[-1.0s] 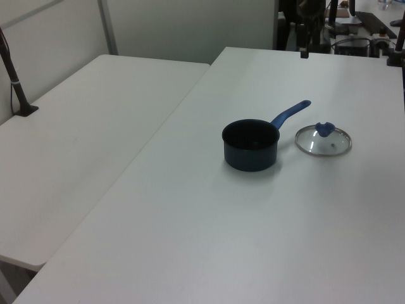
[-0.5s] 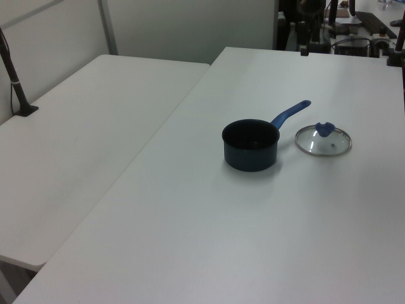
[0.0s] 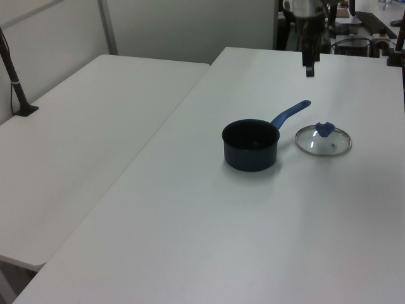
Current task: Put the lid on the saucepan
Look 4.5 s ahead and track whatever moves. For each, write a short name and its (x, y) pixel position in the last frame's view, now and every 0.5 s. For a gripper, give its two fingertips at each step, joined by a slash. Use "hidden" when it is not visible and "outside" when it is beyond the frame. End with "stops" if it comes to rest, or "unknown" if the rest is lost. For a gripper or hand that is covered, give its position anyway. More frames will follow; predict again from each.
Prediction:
glass lid with blue knob: (323, 139) (323, 139) (323, 139) (323, 137) (319, 106) (309, 106) (273, 123) (260, 126) (254, 131) (251, 132)
robot gripper: (310, 76)/(306, 65) (321, 123)/(318, 109) (326, 135)/(322, 125) (327, 134)/(323, 126) (322, 101)/(318, 94) (311, 100)/(307, 93) (273, 118)/(271, 110) (259, 123)/(254, 113) (254, 126)/(246, 118) (251, 128)/(243, 121)

